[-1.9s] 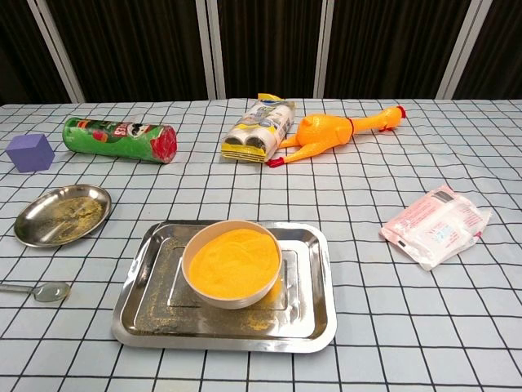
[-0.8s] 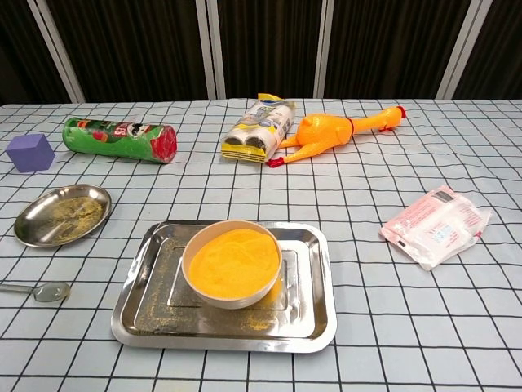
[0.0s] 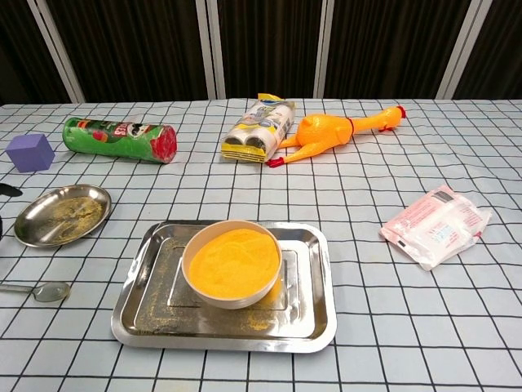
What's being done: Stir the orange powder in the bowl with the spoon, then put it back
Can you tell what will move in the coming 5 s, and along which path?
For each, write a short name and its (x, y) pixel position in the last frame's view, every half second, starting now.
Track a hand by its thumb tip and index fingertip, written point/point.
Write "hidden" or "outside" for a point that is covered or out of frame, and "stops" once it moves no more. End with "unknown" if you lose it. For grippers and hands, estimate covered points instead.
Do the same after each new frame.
clear plastic spoon: (31, 290) (31, 290) (31, 290) (31, 290) (30, 291) (29, 286) (46, 247) (99, 210) (156, 226) (194, 240) (205, 245)
five-fingered robot hand: (0, 265)/(0, 243) (0, 292)/(6, 274) (0, 294)/(4, 277) (0, 295)/(6, 280) (0, 294)/(4, 283) (1, 285)/(4, 277) (17, 247)/(23, 237) (70, 207)/(76, 197) (125, 220)/(132, 211) (163, 232)/(168, 224) (172, 241)/(179, 228)

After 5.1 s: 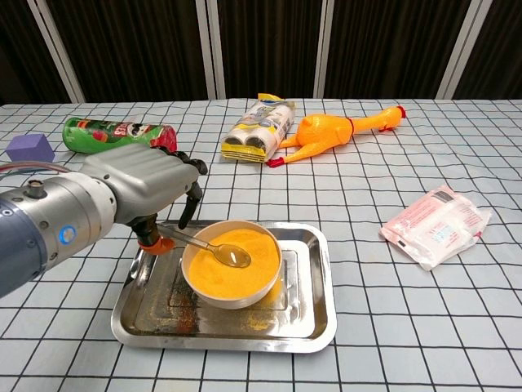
clear plastic spoon: (207, 246) (204, 245) (204, 245) (204, 245) (204, 245) (204, 245) (204, 246) (205, 248) (204, 243) (202, 229) (205, 219)
five-fingered robot hand: (174, 243)/(181, 228) (159, 235)/(185, 196) (134, 228)/(161, 192) (145, 232)/(162, 211) (165, 236)/(175, 224) (169, 240)/(177, 228) (173, 242)/(179, 233) (175, 242)/(179, 235) (175, 232)/(179, 227) (174, 212)/(179, 207) (179, 193)/(184, 189)

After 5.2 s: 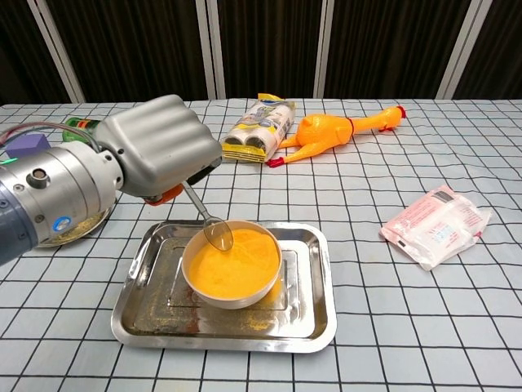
clear plastic spoon: (207, 216) (214, 220) (232, 236) (220, 217) (218, 226) (228, 231) (225, 219) (230, 228) (235, 239) (223, 234) (221, 225)
five-fingered robot hand: (183, 187)/(188, 183) (194, 194)/(201, 190) (218, 213)/(225, 207) (201, 187)/(207, 183) (200, 200)/(207, 196) (211, 205)/(218, 200) (206, 188)/(213, 184) (211, 198)/(218, 194) (216, 211)/(224, 207) (203, 205)/(210, 201) (201, 193)/(208, 190)

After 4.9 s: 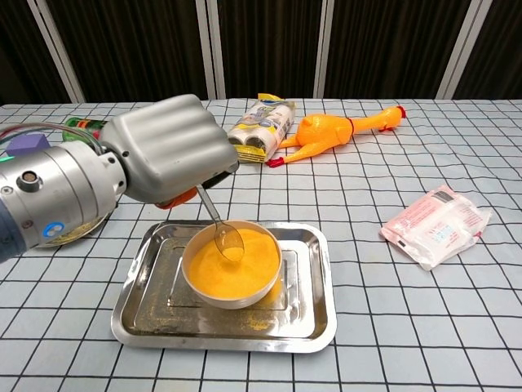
clear plastic spoon: (218, 221) (235, 239) (223, 237) (209, 224) (207, 215) (200, 215) (210, 218) (223, 227) (235, 217) (219, 212) (219, 211)
five-fingered robot hand: (197, 189)/(204, 186) (216, 209)/(223, 204) (204, 209)/(211, 205) (190, 196)/(196, 192) (187, 185)/(194, 181) (186, 186)/(193, 182) (198, 191)/(206, 187) (211, 203)/(219, 198) (221, 192)/(229, 188) (203, 183)/(210, 179) (210, 184)/(219, 180)

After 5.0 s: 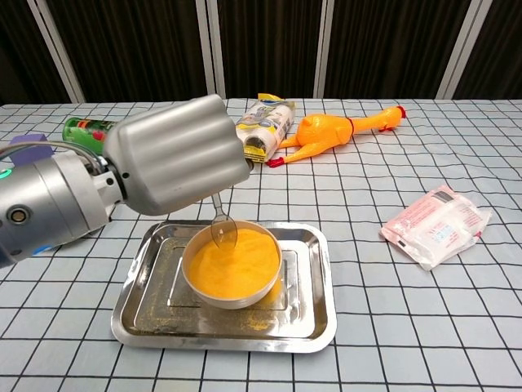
clear plastic spoon: (219, 211) (224, 212) (235, 205) (227, 211) (210, 209) (162, 183) (94, 224) (104, 260) (112, 277) (94, 287) (81, 285)
five-fingered robot hand: (210, 184)/(219, 180) (219, 188)/(227, 184) (228, 176)/(236, 172) (221, 183)/(229, 179) (198, 181)/(207, 177) (130, 166)/(138, 159) (64, 217)/(69, 210) (75, 254)/(80, 248) (87, 271)/(88, 264) (74, 280)/(68, 274) (58, 275)/(47, 272)

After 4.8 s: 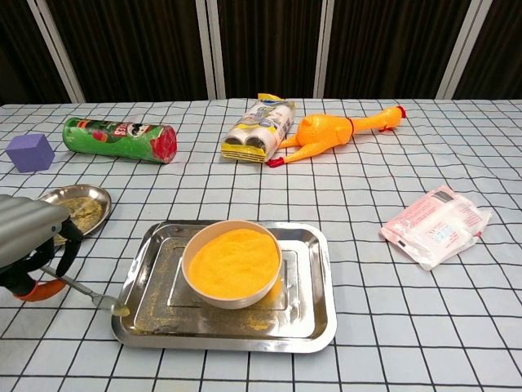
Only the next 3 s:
clear plastic spoon: (87, 292) (72, 275) (51, 227) (36, 197) (37, 200) (38, 213) (38, 213)
five-fingered robot hand: (65, 283)/(60, 275) (48, 264)/(28, 268) (25, 219)/(10, 218) (8, 196)/(0, 189) (14, 207)/(7, 195) (0, 188)/(0, 166) outside

